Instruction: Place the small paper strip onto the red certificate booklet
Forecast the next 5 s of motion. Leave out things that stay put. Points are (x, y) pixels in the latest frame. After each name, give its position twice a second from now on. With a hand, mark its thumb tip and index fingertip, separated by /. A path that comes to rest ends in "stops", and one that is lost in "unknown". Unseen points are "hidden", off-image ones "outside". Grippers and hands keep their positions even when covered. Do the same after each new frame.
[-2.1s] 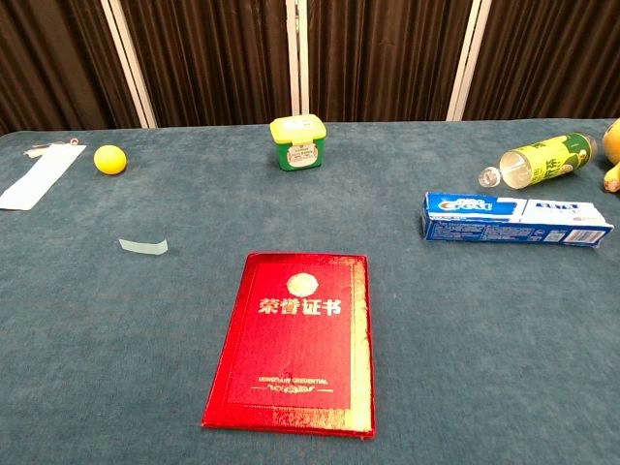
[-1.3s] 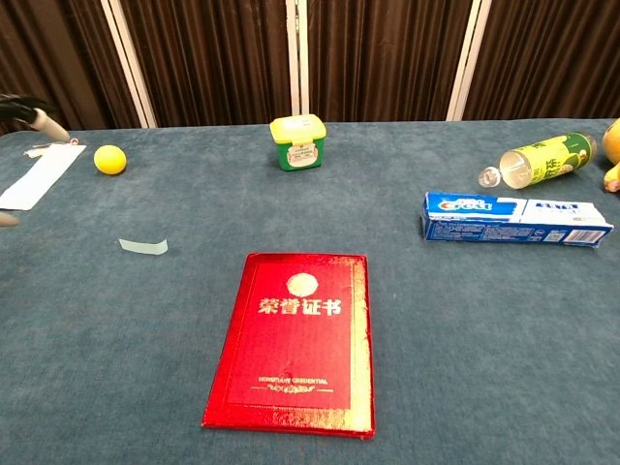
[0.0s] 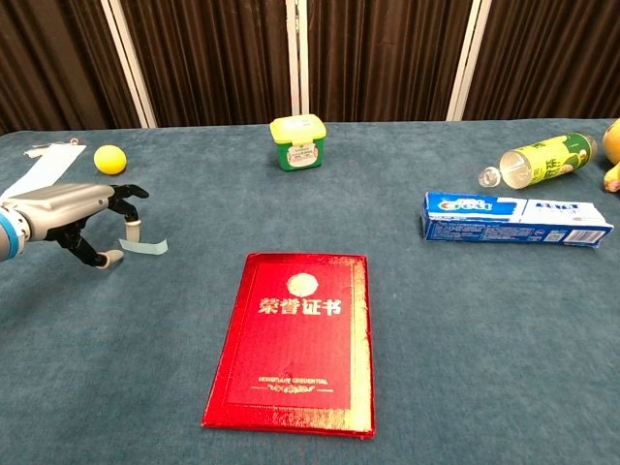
small pale paper strip: (143, 247) (148, 244) (209, 221) (293, 262) (297, 323) (290, 329) stops
left robot hand: (122, 254)/(134, 244) (132, 245)/(137, 242) (191, 219)/(196, 217) (280, 248)/(285, 247) (277, 310)/(283, 298) (219, 276)/(316, 190) (133, 193)/(197, 87) (0, 145)/(41, 33) outside outside outside
right robot hand: outside outside outside outside outside outside outside (594, 149)/(548, 146) (463, 217)/(409, 244) (366, 282)/(321, 313) (341, 313)/(307, 339)

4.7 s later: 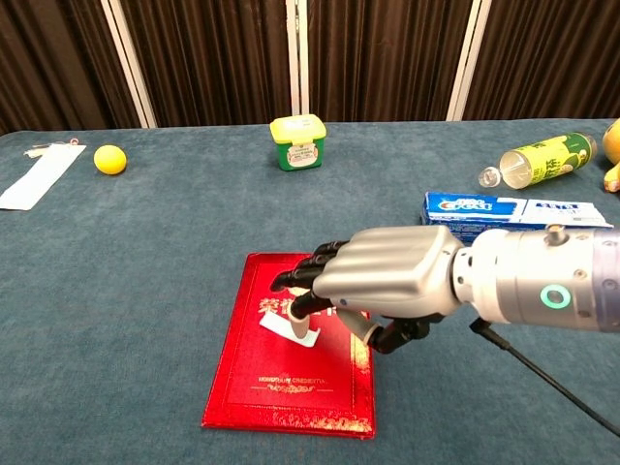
right robot hand: (339, 309)/(301, 336) (343, 316)/(313, 341) (353, 317)/(326, 344) (350, 321)/(327, 346) (340, 297)/(313, 321) (335, 319)/(311, 341) (340, 323)/(319, 347) (338, 326)/(317, 349) (338, 327)/(319, 348) (339, 325)/(320, 347) (337, 309)/(315, 331)

